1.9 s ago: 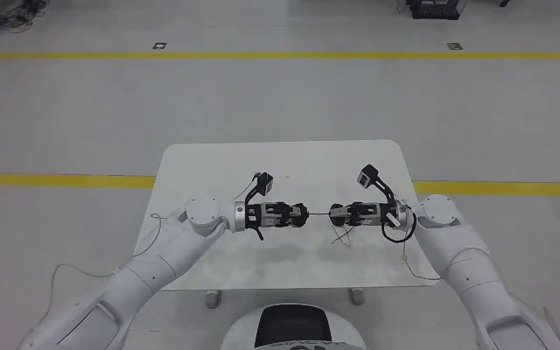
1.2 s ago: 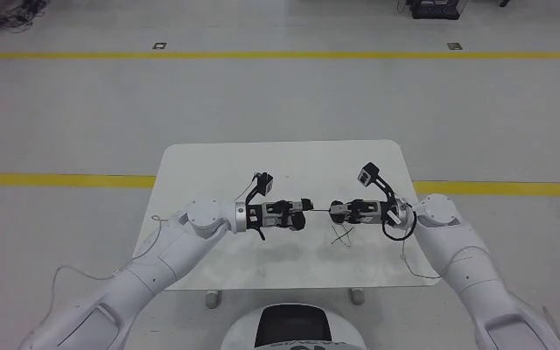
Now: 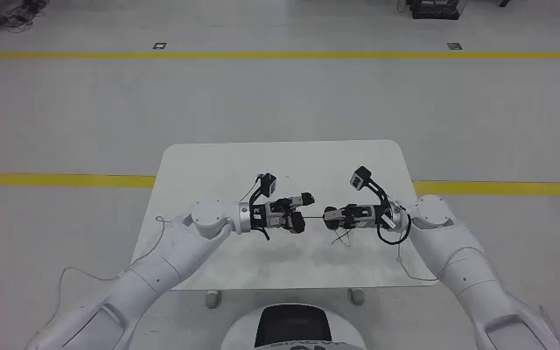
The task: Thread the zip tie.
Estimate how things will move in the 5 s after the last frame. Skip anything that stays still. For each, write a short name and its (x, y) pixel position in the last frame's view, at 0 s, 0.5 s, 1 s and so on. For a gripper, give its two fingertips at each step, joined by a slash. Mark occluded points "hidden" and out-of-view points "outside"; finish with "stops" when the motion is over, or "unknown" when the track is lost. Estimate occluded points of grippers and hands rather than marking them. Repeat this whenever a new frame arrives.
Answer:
robot's left gripper: (303, 223)/(311, 197) (305, 225)/(313, 199) (305, 224)/(313, 198) (305, 224)/(312, 197) (304, 223)/(311, 196) (306, 224)/(314, 200) (311, 220)/(316, 206) (313, 218)/(316, 208) (314, 216)/(316, 212) stops

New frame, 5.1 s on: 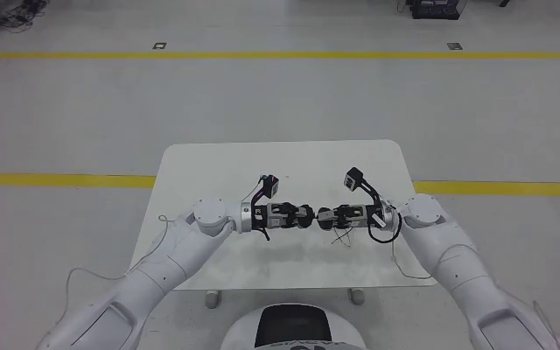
black zip tie: (304, 216) (304, 217) (304, 217) (304, 217) (304, 218) (304, 218) (303, 218) (303, 218) (292, 214) stops
robot's left gripper: (313, 214)/(314, 213) (314, 215)/(314, 214) (315, 215)/(315, 215) (315, 215)/(315, 215) (315, 216)/(315, 215) (315, 216)/(315, 215) (313, 214)/(314, 214) (314, 217)/(314, 216) (301, 212)/(301, 212) stops
robot's right gripper: (316, 218)/(316, 218) (316, 217)/(316, 218) (317, 217)/(316, 218) (316, 217)/(316, 217) (316, 217)/(316, 217) (316, 217)/(316, 217) (327, 204)/(324, 218) (334, 199)/(329, 221) (334, 199)/(329, 221) (328, 212)/(345, 222) (325, 225)/(348, 222)

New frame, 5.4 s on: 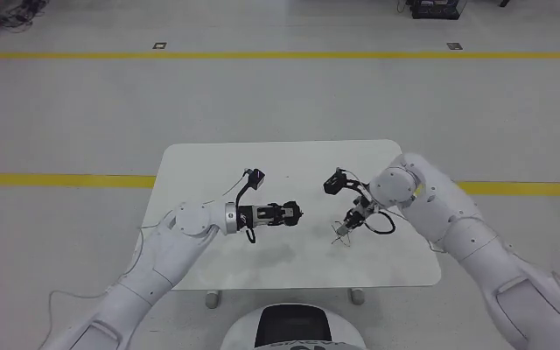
robot's right gripper: (337, 235)/(361, 207) (340, 244)/(360, 210) (339, 243)/(352, 203) (329, 246)/(342, 205) (335, 248)/(349, 212) (337, 241)/(343, 227) (337, 242)/(343, 230) (331, 244)/(338, 230) (336, 244)/(342, 230) stops

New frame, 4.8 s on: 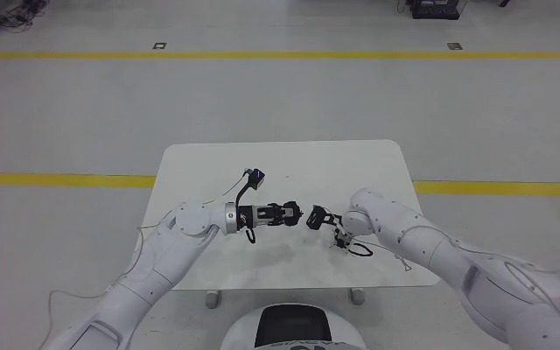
robot's right gripper: (336, 247)/(342, 234) (337, 241)/(339, 238) (336, 236)/(336, 236) (335, 235)/(335, 235) (333, 239)/(335, 235) (333, 242)/(335, 237) (333, 241)/(334, 237) stops

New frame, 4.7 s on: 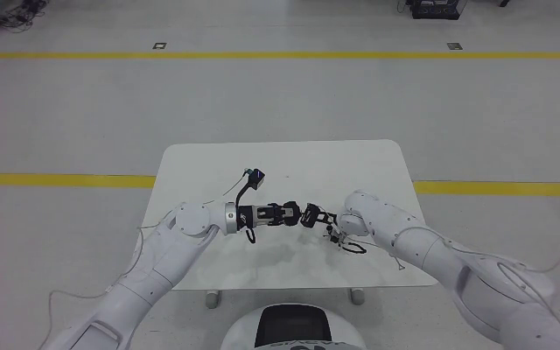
black zip tie: (336, 236) (336, 236) (335, 236) (335, 236) (335, 236) (335, 236) (334, 231) (332, 215) (335, 199) (336, 191) (338, 187)
robot's right gripper: (331, 236)/(332, 233) (331, 236)/(332, 232) (330, 239)/(332, 234) (330, 239)/(333, 233) (329, 238)/(332, 232) (331, 238)/(332, 234) (331, 232)/(332, 231) (325, 217)/(325, 216) (329, 199)/(329, 198) (333, 187)/(333, 186) (341, 181)/(341, 180)

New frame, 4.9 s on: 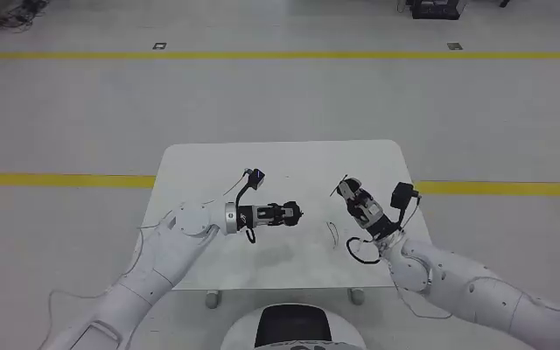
black zip tie: (339, 185) (337, 192) (334, 198) (326, 201) (323, 201) (319, 202) (315, 200) stops
robot's right gripper: (341, 181)/(341, 181) (342, 182)/(343, 182) (338, 193)/(339, 193) (329, 196)/(329, 196) (326, 197)/(326, 197) (323, 197)/(323, 197) (318, 195)/(318, 194) stops

